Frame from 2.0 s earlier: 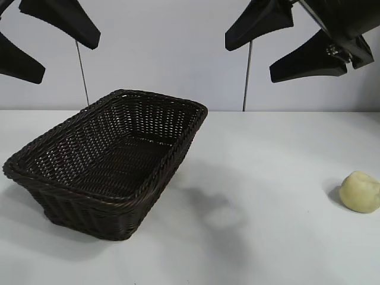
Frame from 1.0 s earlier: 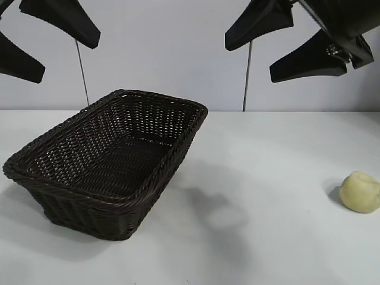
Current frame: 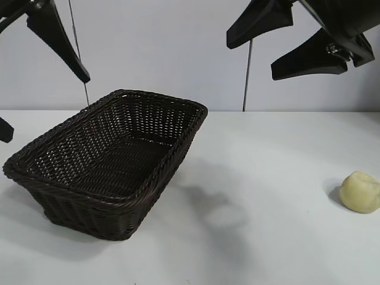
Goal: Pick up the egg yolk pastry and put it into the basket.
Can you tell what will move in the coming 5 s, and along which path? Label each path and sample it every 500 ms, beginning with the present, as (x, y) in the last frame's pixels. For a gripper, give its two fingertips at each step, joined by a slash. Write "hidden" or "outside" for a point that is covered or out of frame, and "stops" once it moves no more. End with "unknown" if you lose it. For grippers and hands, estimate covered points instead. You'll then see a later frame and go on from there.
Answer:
dark brown wicker basket: (107, 163) (107, 163) (107, 163) (107, 163) (109, 162) (123, 155) (140, 140) (159, 134) (171, 156) (172, 169) (173, 170)
left gripper: (87, 80)/(10, 138) (111, 110)/(29, 169) (85, 124)/(17, 184) (95, 166)/(34, 222) (80, 184)/(50, 212) (70, 170)/(56, 188) (62, 149)/(53, 161) (73, 133)/(54, 137) (86, 146)/(66, 146) (90, 157)/(71, 157) (92, 160)/(73, 160)

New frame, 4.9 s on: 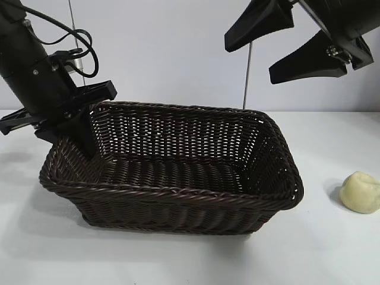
dark brown wicker basket: (172, 168) (174, 176) (174, 179) stops
left gripper: (91, 158)/(72, 158) (94, 165)/(75, 165) (111, 158)/(64, 167) (108, 132)/(54, 147) (70, 119)/(14, 122) (22, 118)/(0, 116) outside outside outside outside outside

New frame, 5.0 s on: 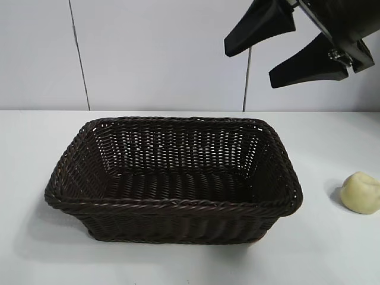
pale yellow egg yolk pastry: (360, 192) (360, 192) (360, 192) (360, 192) (360, 192) (360, 192) (360, 192) (361, 193) (364, 193) (369, 124) (349, 82)
right gripper: (226, 51)/(270, 82) (226, 52)/(271, 82) (233, 56)/(278, 85) (260, 71)/(311, 90) (298, 84)/(353, 95) (339, 97)/(374, 104) (344, 136)/(379, 139) (341, 177)/(379, 177) (360, 192)/(377, 184) (369, 123)/(379, 115) (349, 81)/(362, 74)

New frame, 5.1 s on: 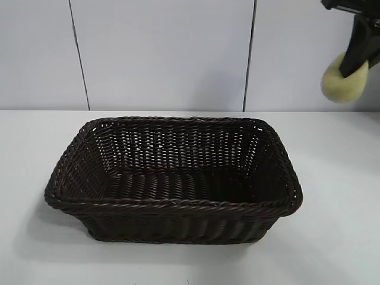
pale yellow egg yolk pastry: (344, 77) (219, 77) (170, 127) (166, 174) (164, 189) stops
right gripper: (344, 76)/(358, 69) (220, 77)/(234, 69) (171, 127)/(184, 119) (166, 175)/(178, 164) (150, 175)/(194, 172) (152, 109)/(203, 109) (215, 96)/(263, 93) (325, 93)/(367, 91) (354, 95)/(379, 95) outside outside

